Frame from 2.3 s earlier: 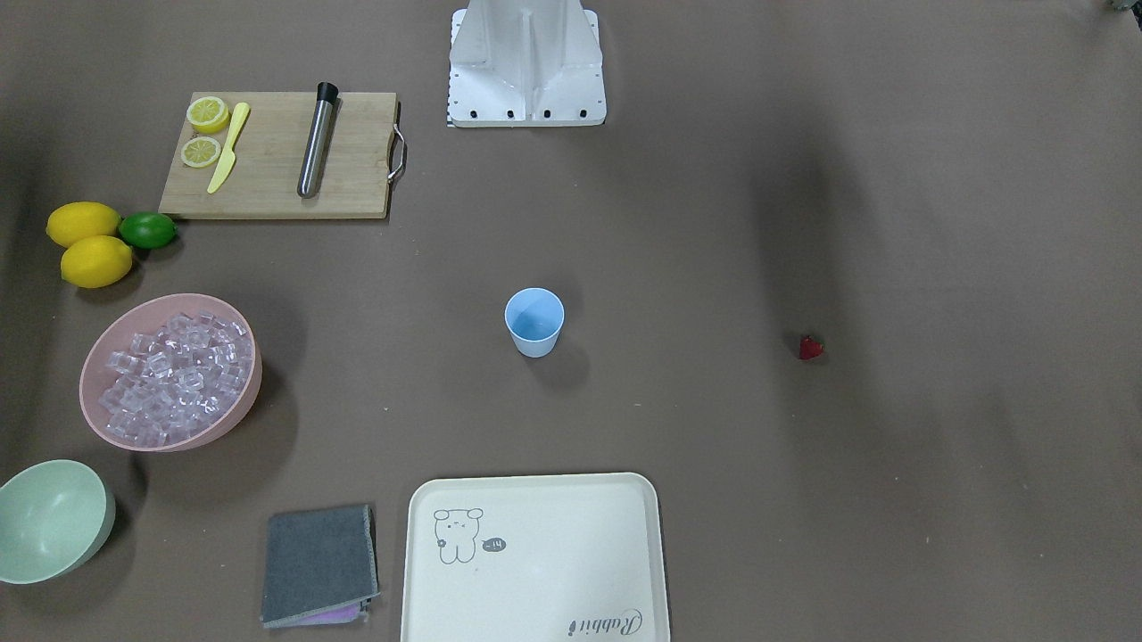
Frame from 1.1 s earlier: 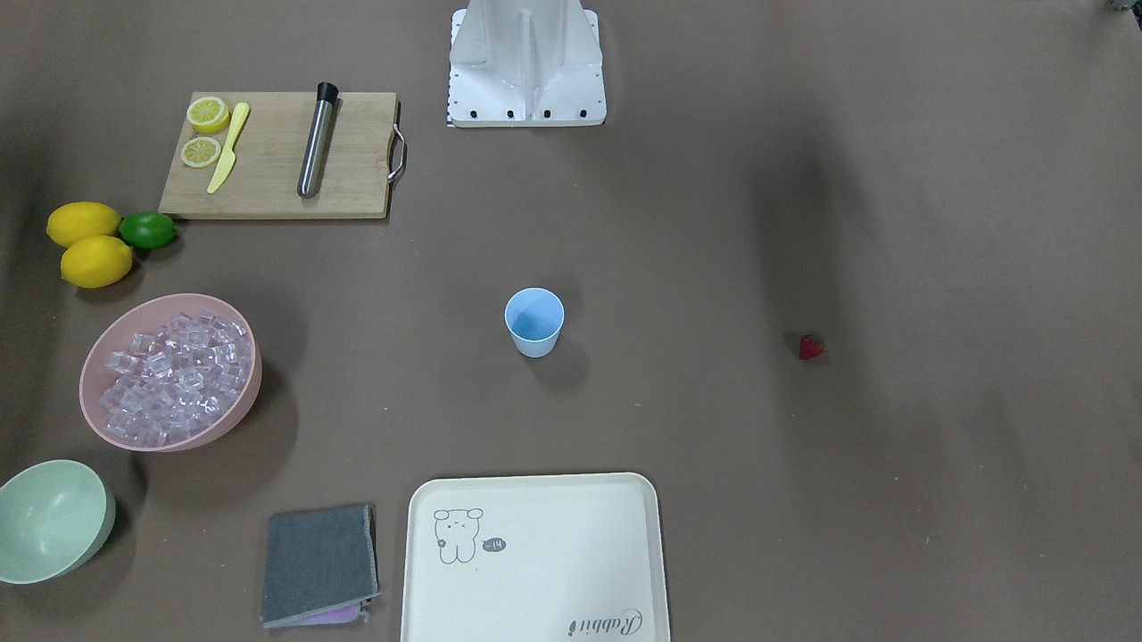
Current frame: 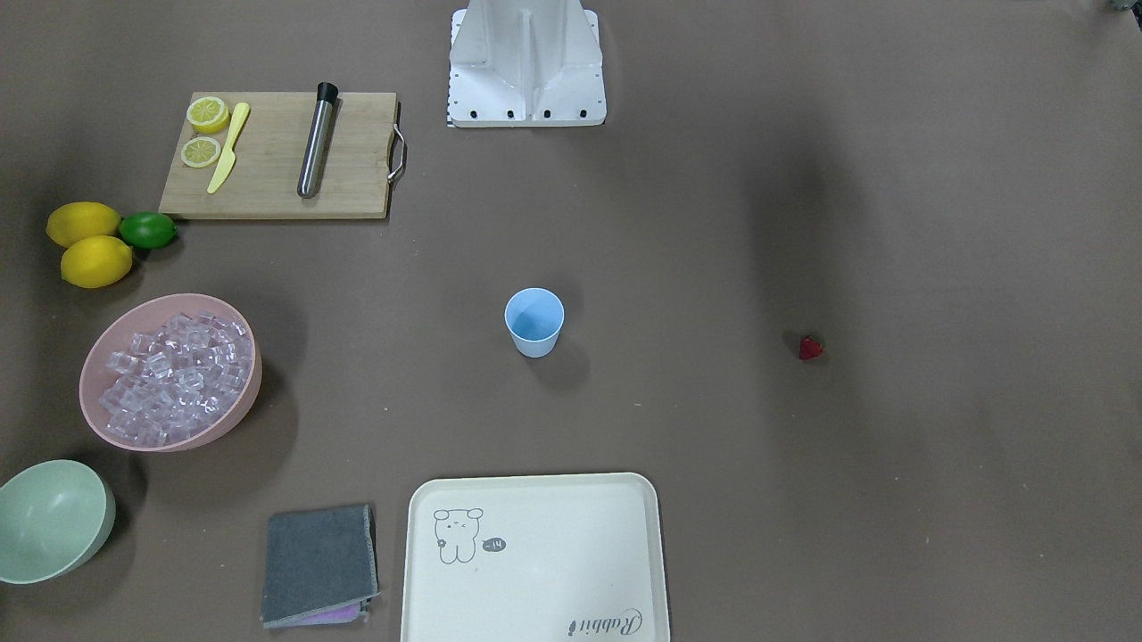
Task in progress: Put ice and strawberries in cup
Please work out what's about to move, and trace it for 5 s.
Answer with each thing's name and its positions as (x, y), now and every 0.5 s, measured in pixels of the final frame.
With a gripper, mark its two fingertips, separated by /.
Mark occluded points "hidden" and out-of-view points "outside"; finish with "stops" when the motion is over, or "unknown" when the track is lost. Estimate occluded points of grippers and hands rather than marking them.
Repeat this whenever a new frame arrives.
clear ice cube: (159, 366) (159, 366) (159, 366) (159, 366) (159, 366) (159, 366) (159, 366) (159, 366) (159, 366) (166, 369) (189, 374)
black two-finger gripper: outside outside (91, 367)/(182, 342) (102, 370)/(186, 348) (116, 374)/(191, 354) (130, 378)/(196, 361) (125, 379)/(189, 363) (127, 380)/(185, 365) (137, 378)/(178, 368) (154, 378)/(179, 373) (177, 383)/(202, 378)

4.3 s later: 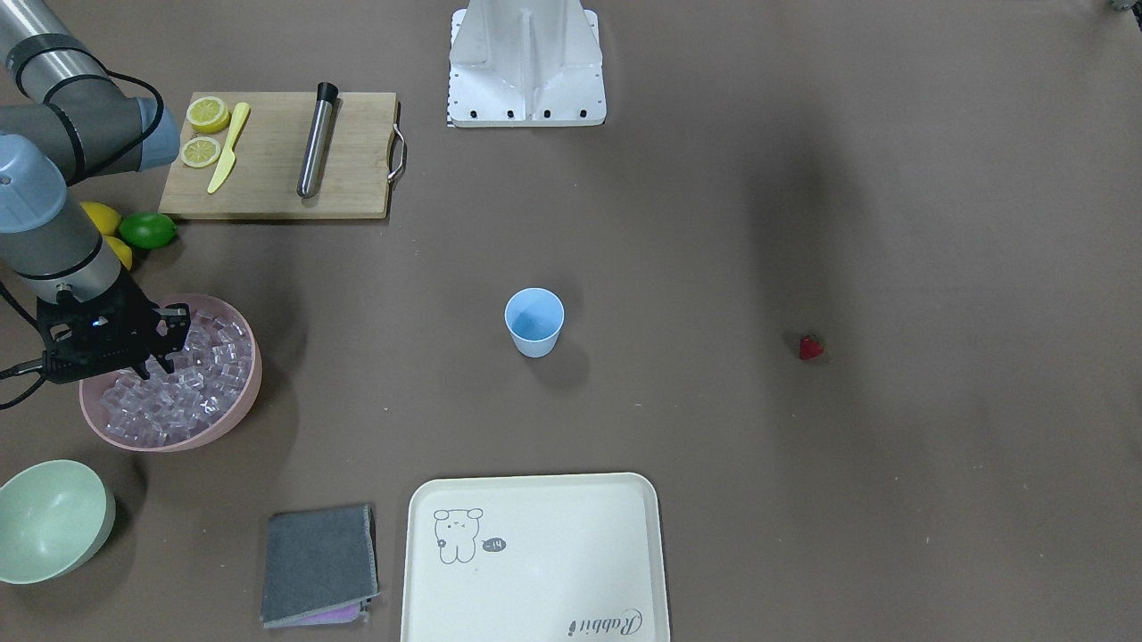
clear ice cube: (159, 367) (182, 373) (205, 378) (271, 372) (420, 341) (477, 326) (532, 312) (537, 309) (535, 321) (534, 333) (534, 333)
black two-finger gripper: (146, 376)/(171, 371) (169, 382)/(195, 376) (192, 387)/(219, 381) (258, 380)/(285, 375) (408, 349)/(436, 345) (465, 335)/(490, 332) (521, 321)/(543, 319) (523, 318)/(553, 314) (476, 343)/(520, 338) (422, 370)/(481, 363) (272, 394)/(342, 376)

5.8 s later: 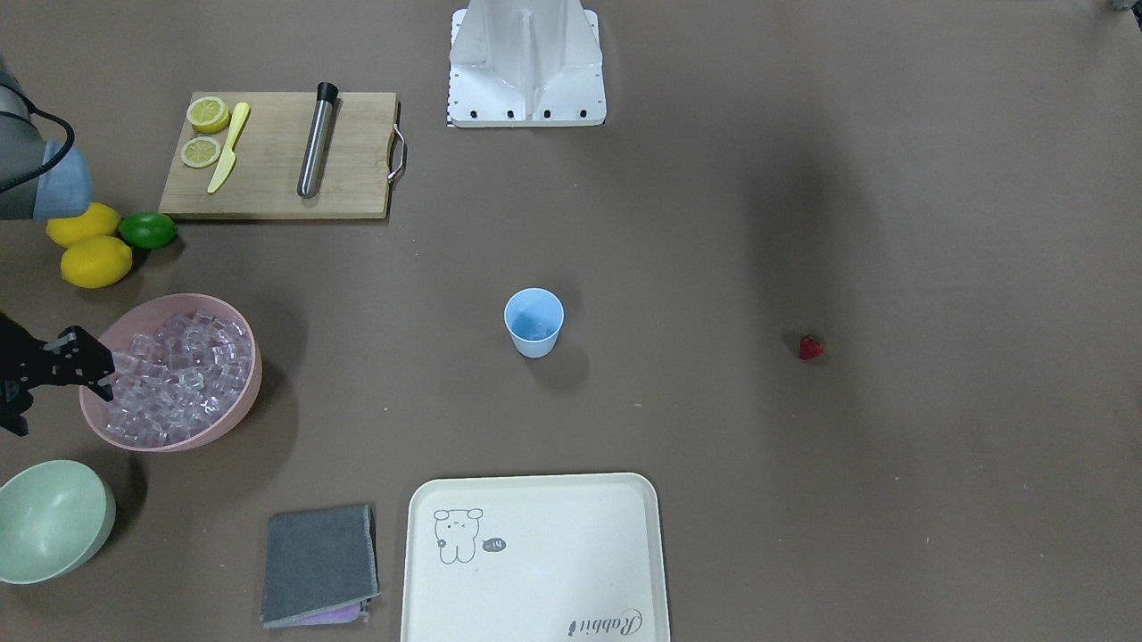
clear ice cube: (189, 380) (189, 380) (189, 380) (189, 380) (189, 380) (189, 380) (189, 380) (191, 378) (217, 371) (278, 358) (338, 345)
black two-finger gripper: (23, 433)/(109, 398) (80, 409)/(160, 375) (132, 387)/(206, 355) (145, 387)/(211, 358) (157, 387)/(216, 361) (165, 385)/(214, 363) (173, 383)/(212, 366) (179, 381)/(208, 369) (206, 374)/(230, 365) (266, 361)/(291, 351) (326, 347)/(352, 336)

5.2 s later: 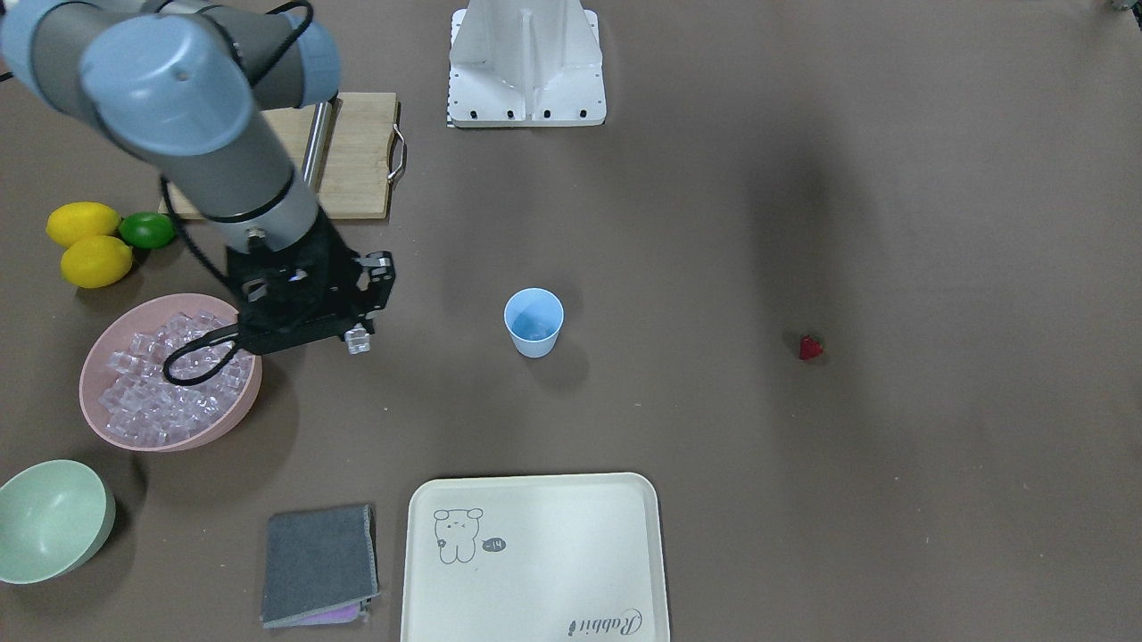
clear ice cube: (357, 341) (428, 322) (499, 304) (530, 302) (530, 312) (530, 323) stops
black two-finger gripper: (344, 342)/(371, 332) (416, 324)/(441, 316) (488, 306)/(511, 301) (516, 300)/(546, 296) (510, 305)/(552, 298) (504, 310)/(558, 301) (375, 332)/(435, 320) (223, 357)/(289, 342) (150, 362)/(220, 346) (129, 357)/(200, 341) (138, 352)/(204, 335)

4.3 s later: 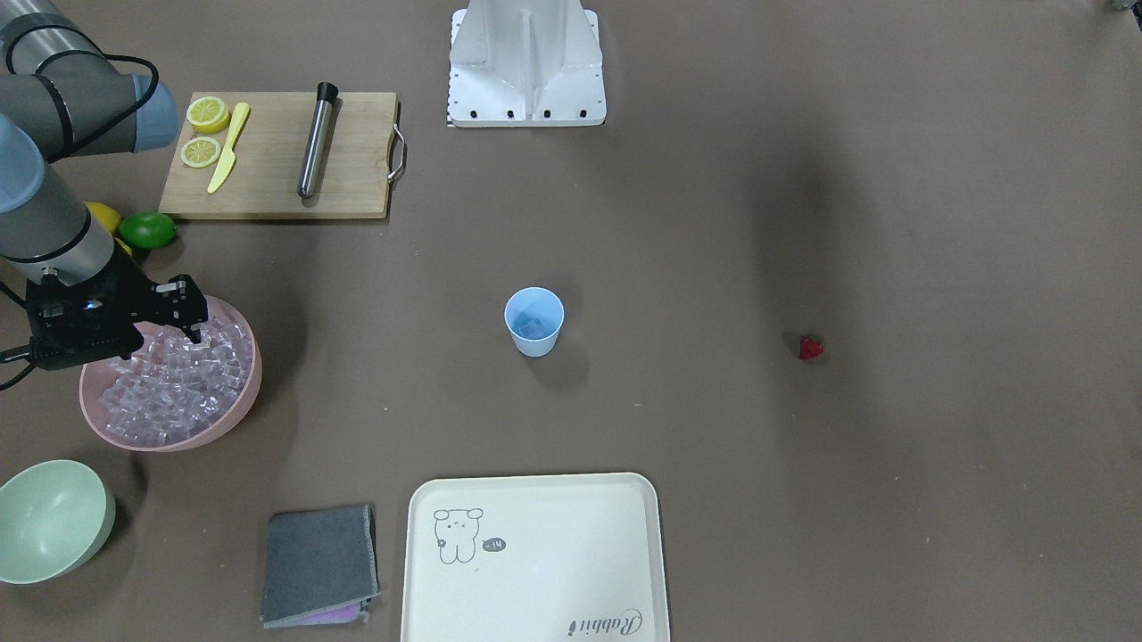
black two-finger gripper: (127, 358)/(198, 342) (135, 354)/(203, 337) (143, 350)/(207, 332) (149, 354)/(212, 337) (153, 358)/(215, 342) (153, 363)/(212, 347) (153, 368)/(209, 352) (154, 368)/(206, 354) stops

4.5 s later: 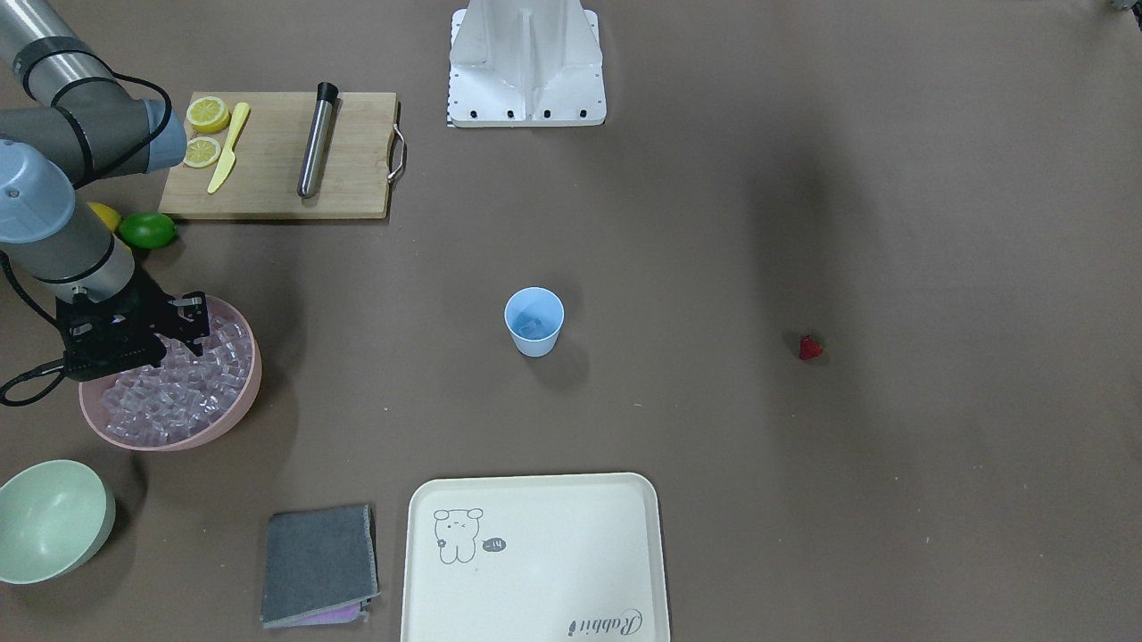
clear ice cube: (180, 357) (188, 359) (195, 362) (296, 337) (415, 307) (494, 291) (508, 297) (522, 303) (525, 307) stops
black two-finger gripper: (155, 366)/(200, 355) (163, 370)/(210, 358) (170, 374)/(220, 361) (271, 350)/(320, 339) (392, 320)/(439, 311) (472, 303)/(517, 297) (487, 309)/(529, 302) (502, 314)/(542, 308) stops

